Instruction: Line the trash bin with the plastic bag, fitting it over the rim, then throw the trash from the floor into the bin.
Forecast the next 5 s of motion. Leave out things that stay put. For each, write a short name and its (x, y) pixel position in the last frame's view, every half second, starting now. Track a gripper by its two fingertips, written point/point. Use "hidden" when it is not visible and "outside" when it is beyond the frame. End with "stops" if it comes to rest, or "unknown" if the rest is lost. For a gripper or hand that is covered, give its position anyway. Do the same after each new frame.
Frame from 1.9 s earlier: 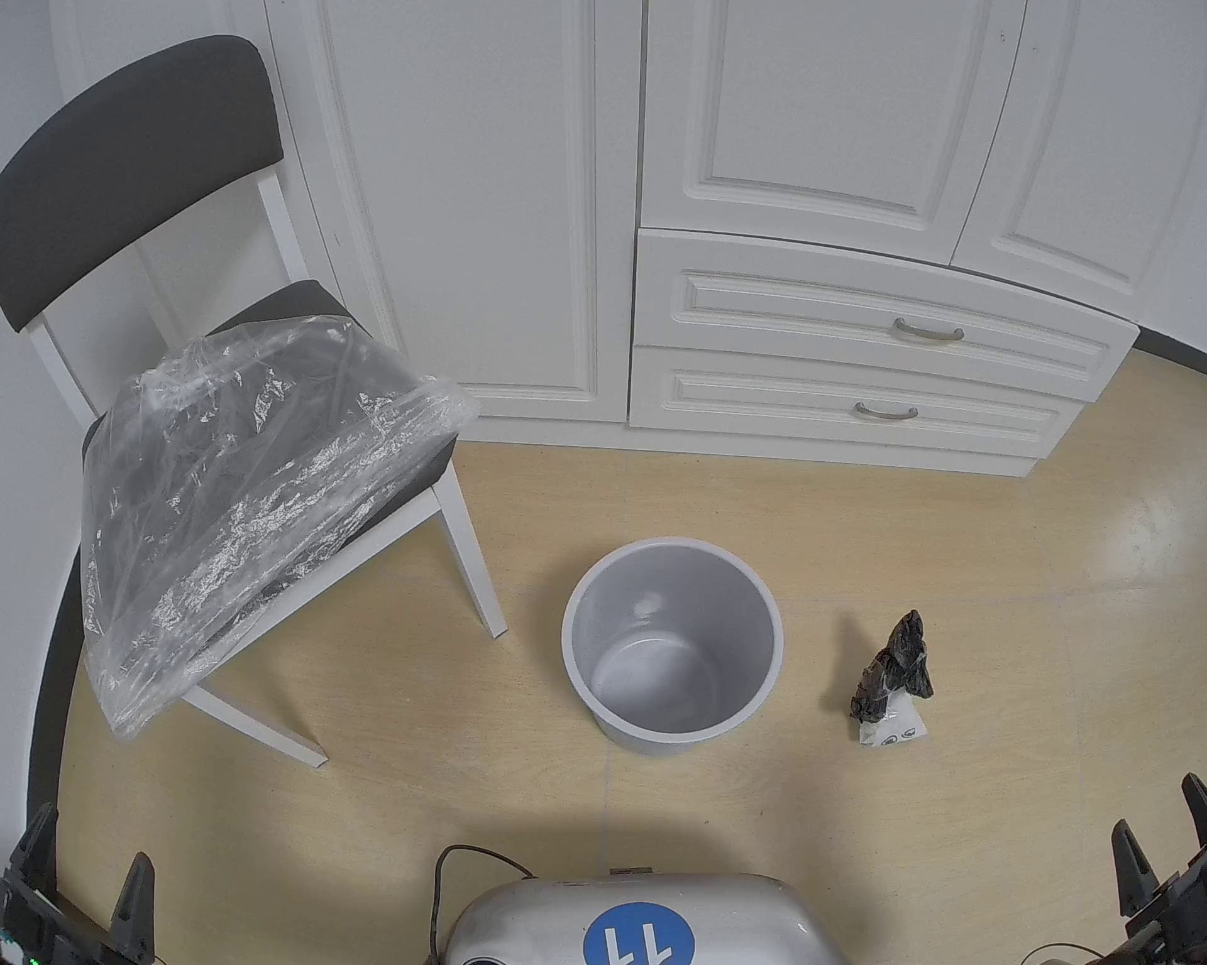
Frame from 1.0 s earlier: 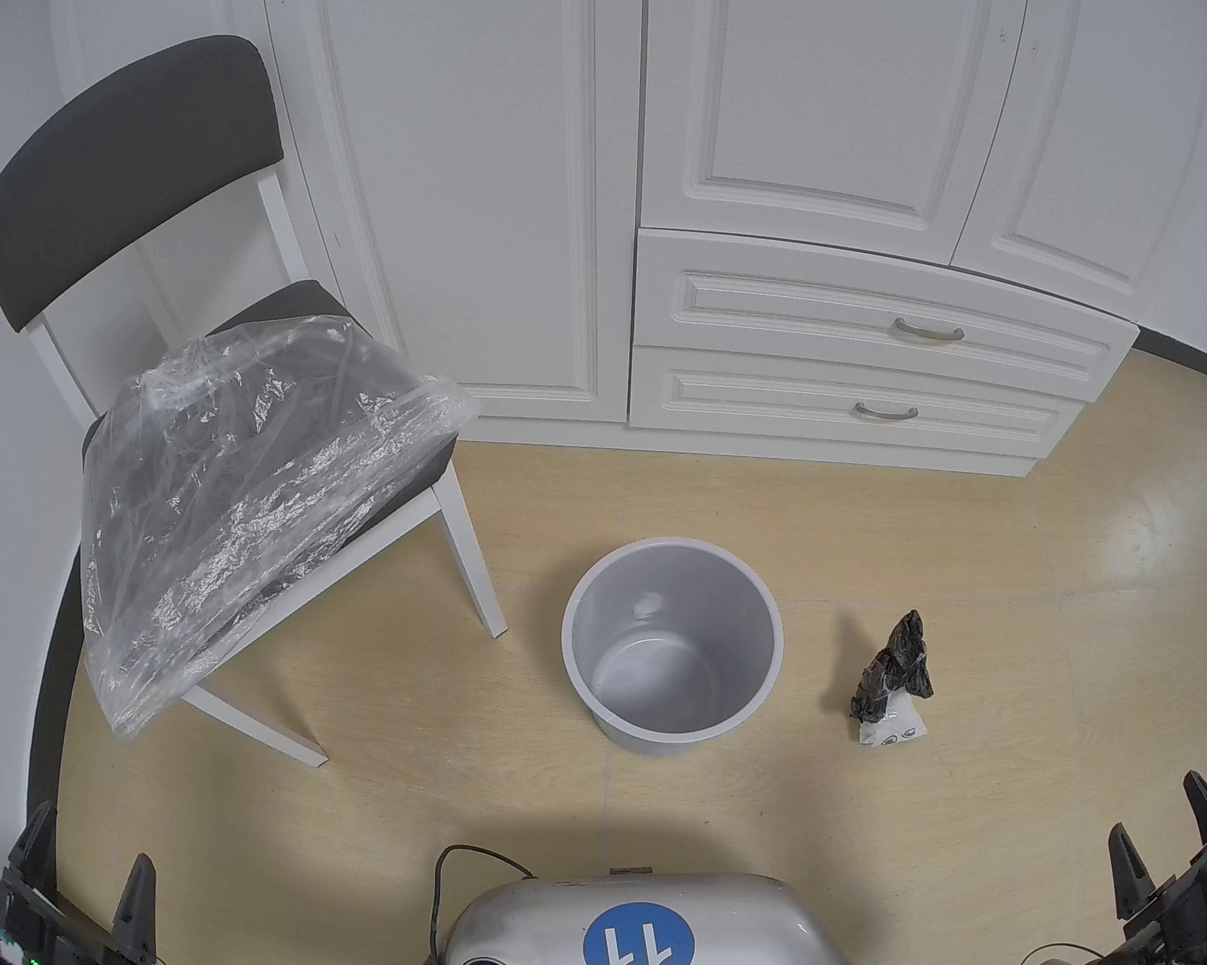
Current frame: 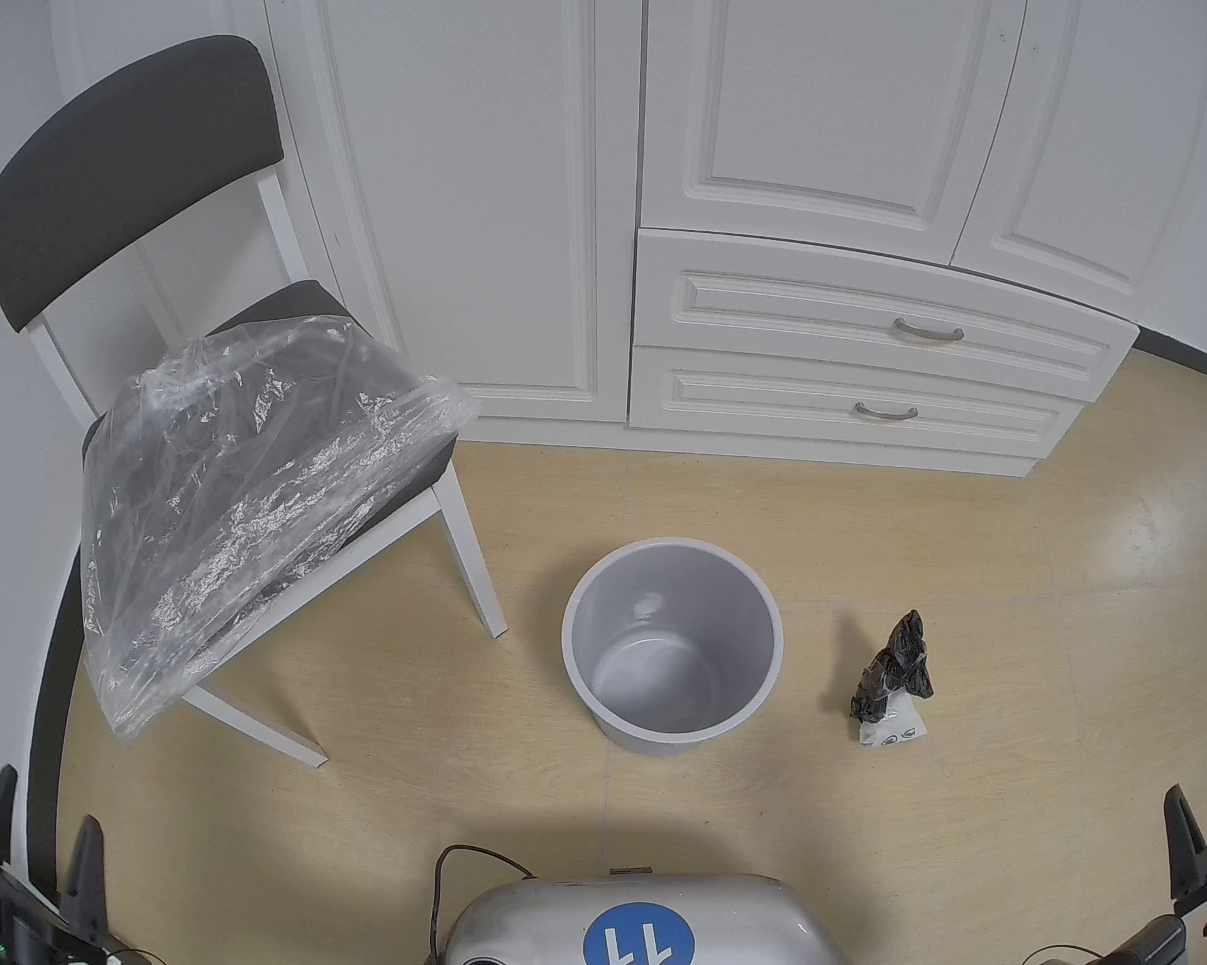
clear plastic bag: (245, 494) (245, 494) (245, 494) (245, 494) (245, 494) (245, 493) (245, 492) (246, 487) (254, 464) (267, 426) (277, 406)
robot's left gripper: (16, 772)/(93, 819) outside/(50, 721) outside/(81, 766) (23, 711)/(114, 749) (33, 671)/(118, 703) (51, 681)/(135, 712) (59, 701)/(143, 733) (60, 694)/(142, 723) (36, 640)/(116, 656) (22, 553)/(98, 548) (59, 530)/(128, 526)
robot's right gripper: (1174, 788)/outside (1177, 647)/outside (1122, 517)/(1188, 516) (1061, 541)/(1135, 540) (1055, 541)/(1130, 541) (1062, 536)/(1136, 537) (1065, 537)/(1139, 537) (1068, 533)/(1142, 534) (1069, 532)/(1142, 534) (1066, 530)/(1139, 532) (1055, 532)/(1128, 535)

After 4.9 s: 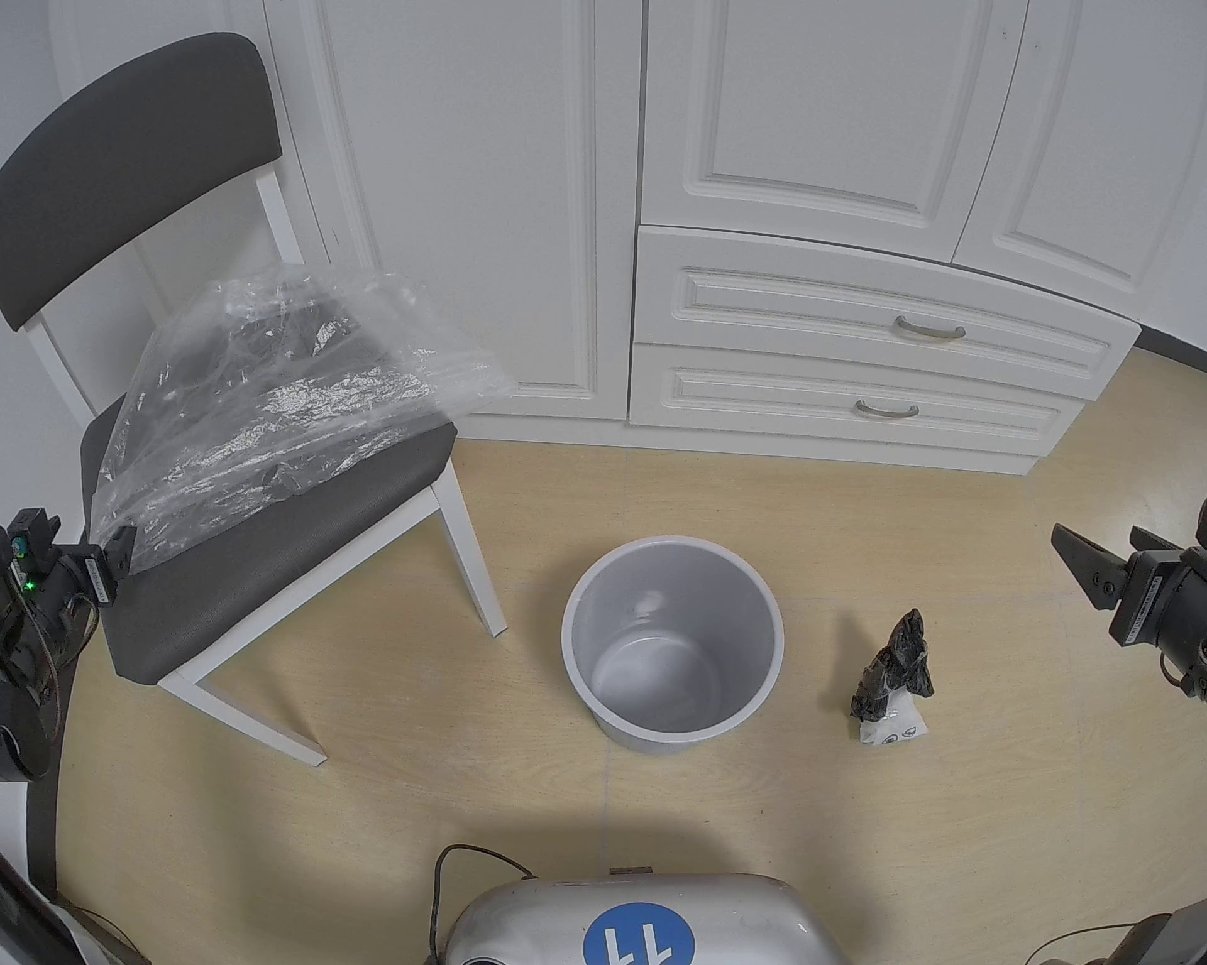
clear plastic bag: (277, 405) (277, 407) (272, 408) (273, 407) (287, 401) (310, 390) (339, 382) (376, 381) (426, 405) (444, 420) (464, 443)
robot's left gripper: (57, 523)/(128, 520) (76, 546)/(136, 536) (66, 530)/(124, 518) (102, 527)/(106, 527) (132, 496)/(136, 496) (136, 411)/(140, 411) (176, 332)/(181, 330) (241, 213)/(248, 211) (304, 210)/(311, 208) (332, 218)/(340, 216) (343, 212)/(351, 210)
robot's right gripper: (1060, 530)/(1133, 533) (1030, 546)/(1105, 548) (1019, 554)/(1095, 552) (1014, 568)/(1092, 562) (1032, 564)/(1109, 550) (1049, 551)/(1129, 537) (1022, 506)/(1106, 493) (931, 532)/(1024, 514) (805, 601)/(921, 564) (697, 660)/(822, 610) (588, 660)/(722, 627)

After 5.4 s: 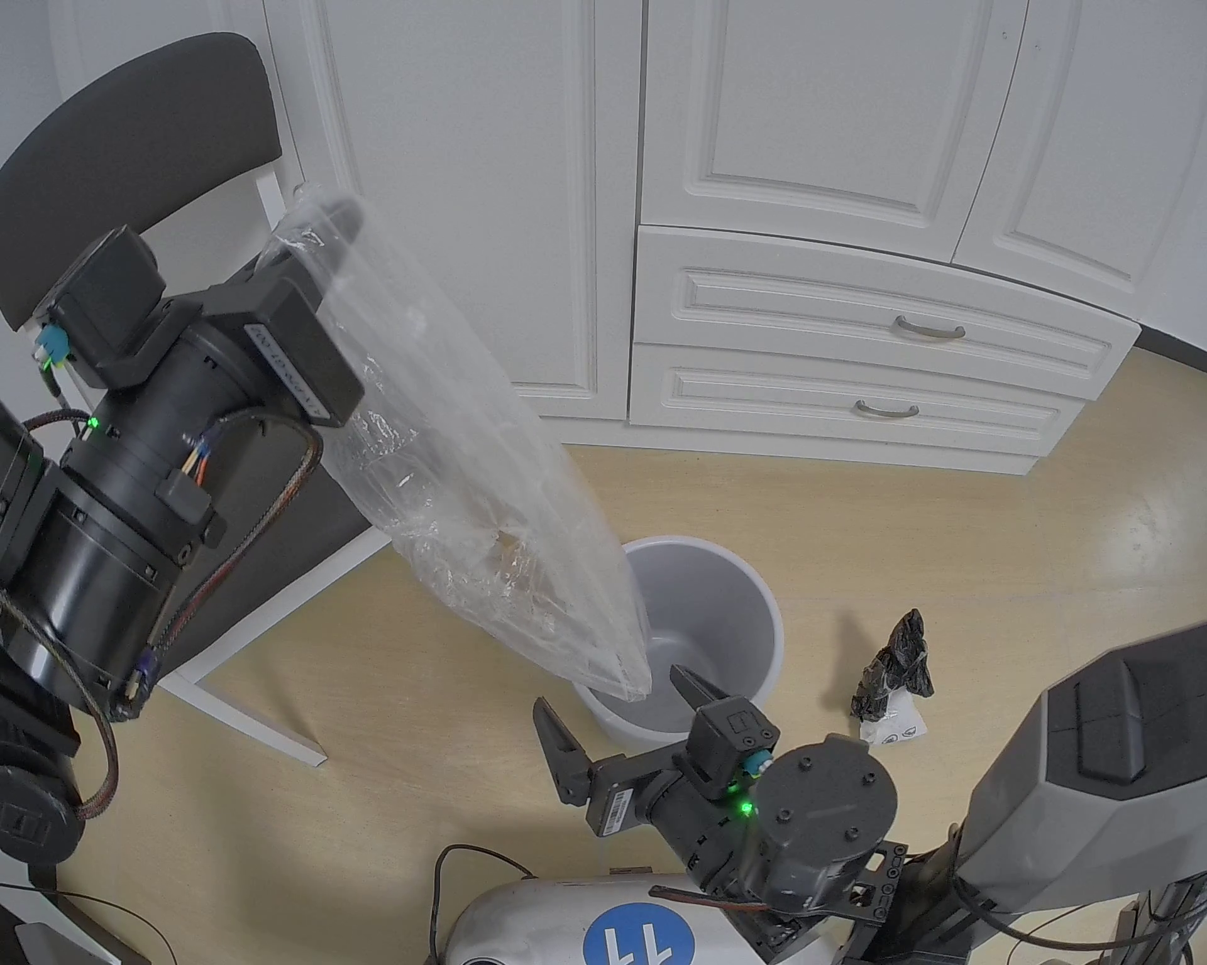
clear plastic bag: (471, 452) (466, 449) (455, 429) (445, 409) (435, 396) (425, 383) (415, 369) (430, 391) (422, 393) (422, 395) (454, 421)
robot's left gripper: (344, 210)/(352, 208) (336, 214)/(345, 212) (315, 194)/(323, 192) (301, 186)/(310, 184) (230, 137)/(238, 134) (213, 130)/(220, 127) (216, 132)/(223, 129) (261, 156)/(269, 154) (257, 147)/(265, 145) (253, 147)/(261, 144) (276, 171)/(284, 169)
robot's right gripper: (543, 704)/(672, 672) (544, 589)/(674, 578) (577, 559)/(694, 568) (614, 520)/(721, 544) (685, 499)/(689, 502) (692, 487)/(696, 490) (685, 502)/(689, 505) (667, 530)/(674, 533) (609, 537)/(695, 577) (630, 543)/(682, 566) (665, 529)/(669, 531)

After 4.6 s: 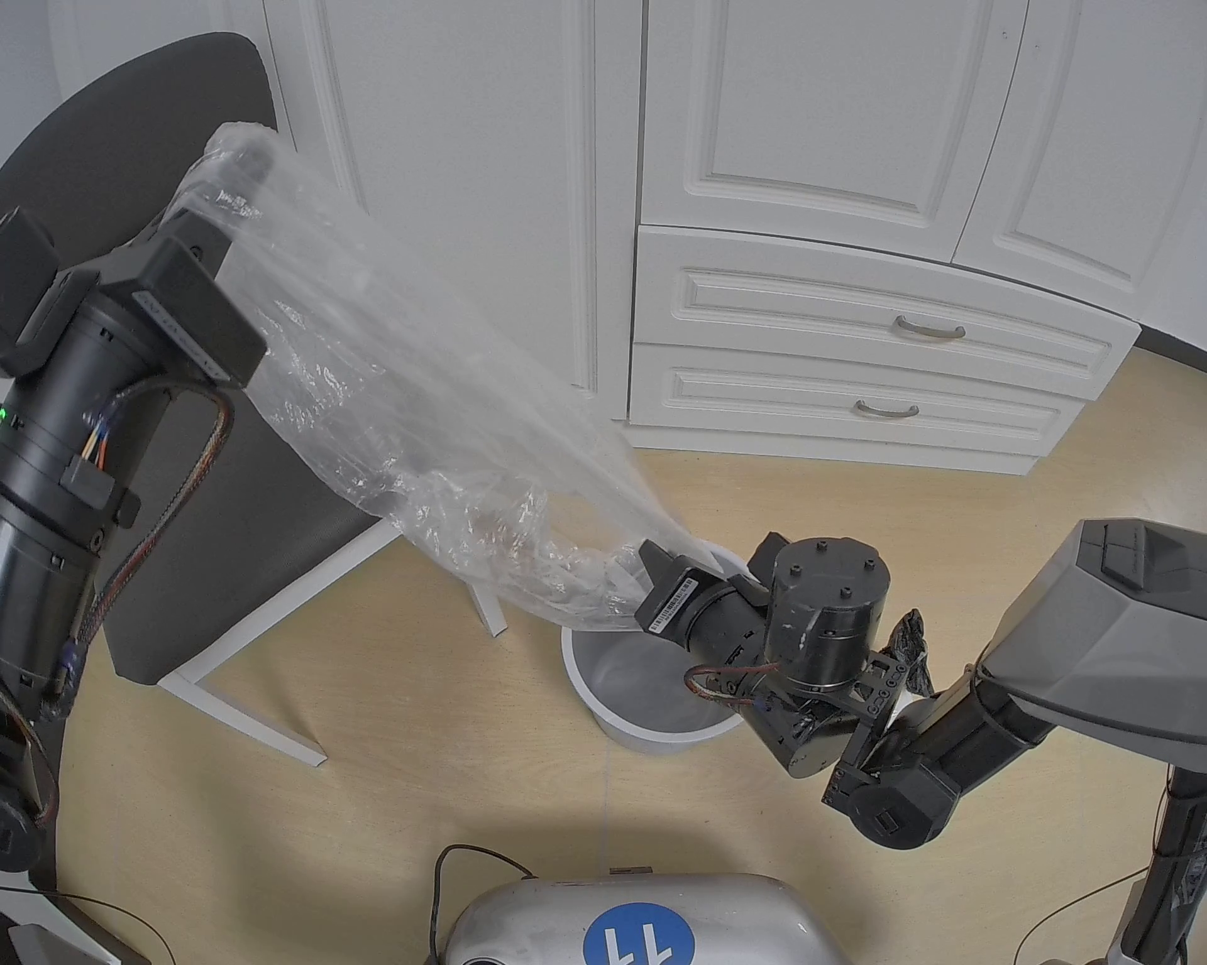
clear plastic bag: (422, 396) (462, 427) (520, 464) (651, 522) (664, 582) (660, 597) (668, 590) (660, 577) (656, 603) (644, 629) (636, 657)
robot's left gripper: (255, 150)/(263, 147) (281, 178)/(289, 176) (336, 236)/(345, 236) (488, 394)/(497, 396) (467, 477)/(475, 480) (405, 507)/(411, 510) (390, 505)/(397, 507) (391, 491)/(398, 494) (427, 495)/(434, 498) (478, 509)/(485, 513) (517, 502)/(525, 505)
robot's right gripper: (647, 546)/(667, 555) (672, 520)/(677, 521) (758, 456)/(764, 457) (833, 433)/(839, 434) (876, 515)/(881, 515) (927, 554)/(932, 553) (948, 579)/(953, 577) (953, 555)/(957, 553) (902, 550)/(907, 548) (819, 569)/(824, 567) (776, 588)/(781, 586)

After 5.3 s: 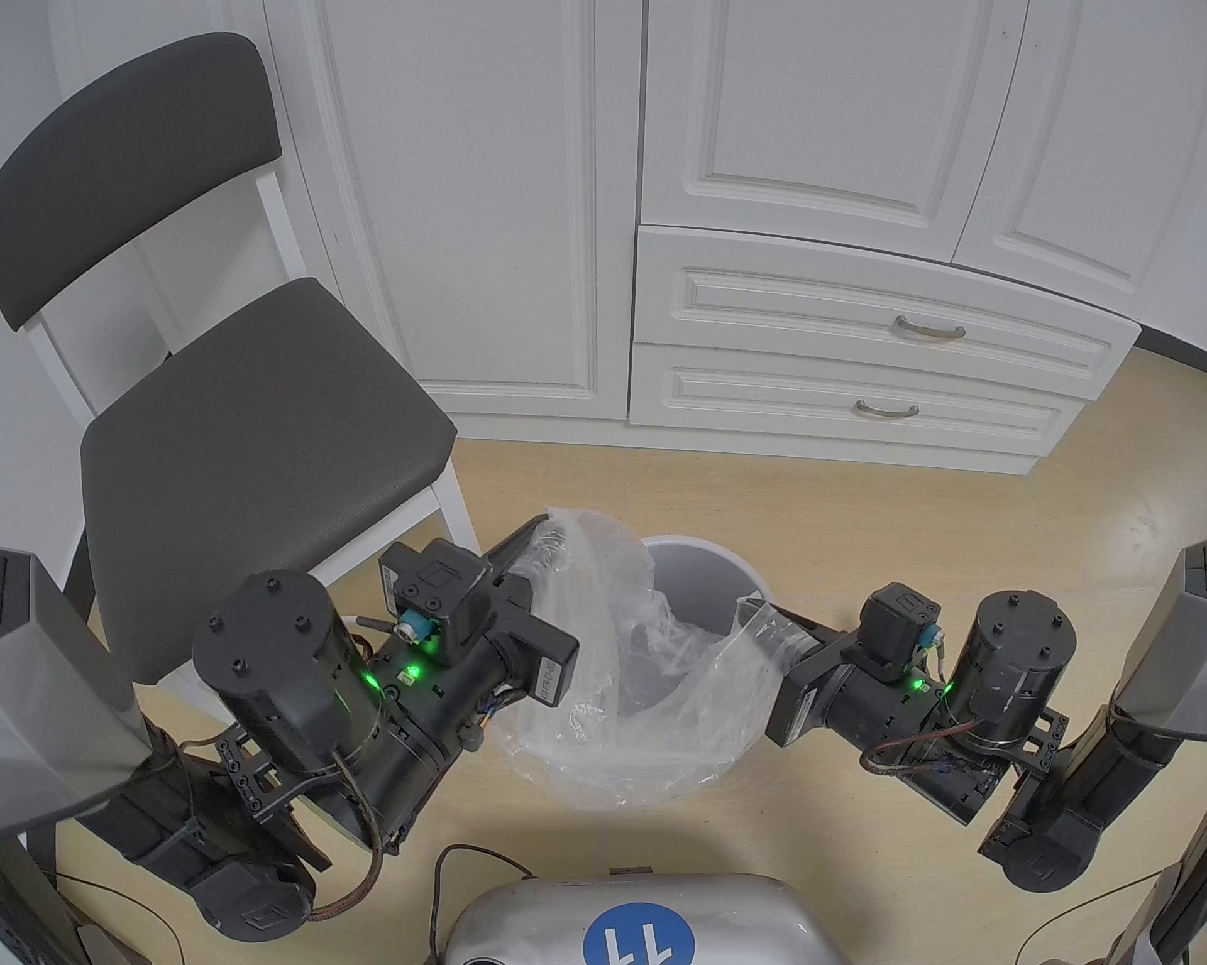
clear plastic bag: (634, 675) (632, 709) (628, 695) (645, 656) (660, 629) (659, 639) (654, 660) (652, 662) (652, 661) (654, 655) (664, 653)
robot's left gripper: (549, 525)/(556, 528) (585, 557)/(593, 561) (649, 590)/(656, 594) (656, 544)/(663, 546) (654, 521)/(661, 522) (664, 557)/(670, 558) (642, 587)/(648, 588) (618, 604)/(623, 606) (578, 561)/(584, 563) (568, 558)/(573, 560) (543, 540)/(548, 541)
robot's right gripper: (744, 610)/(749, 607) (704, 650)/(709, 648) (696, 631)/(700, 631) (707, 589)/(710, 589) (741, 534)/(745, 535) (736, 551)/(739, 552) (723, 574)/(726, 575) (723, 568)/(726, 569) (729, 568)/(732, 568) (725, 552)/(728, 553) (770, 552)/(773, 553)

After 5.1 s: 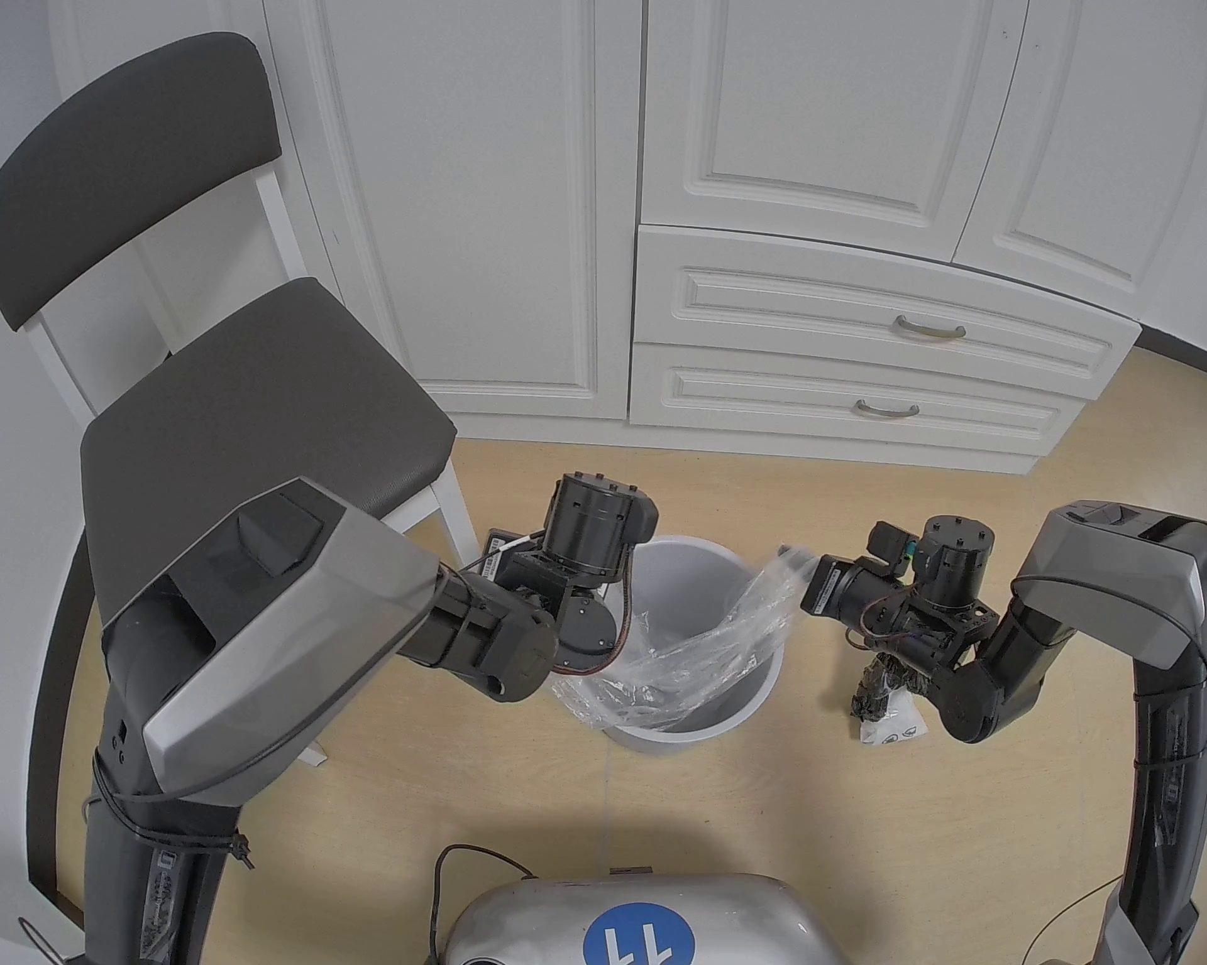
clear plastic bag: (666, 652) (679, 675) (684, 689) (690, 703) (694, 710) (692, 690) (695, 689) (696, 693) (691, 695) stops
robot's left gripper: (531, 543)/(536, 545) (508, 576)/(513, 577) (485, 624)/(490, 626) (477, 662)/(482, 664) (468, 693)/(474, 695) (494, 636)/(498, 638) (489, 617)/(494, 618) (486, 615)/(491, 617) (478, 623)/(483, 624) (475, 619)/(480, 619) (487, 621)/(492, 622)
robot's right gripper: (782, 553)/(785, 554) (803, 604)/(806, 603) (828, 660)/(831, 660) (849, 686)/(852, 685) (851, 687)/(853, 685) (837, 641)/(839, 640) (824, 660)/(862, 649) (875, 651)/(907, 630) (868, 648)/(901, 618) (799, 623)/(843, 575) (700, 670)/(757, 590)

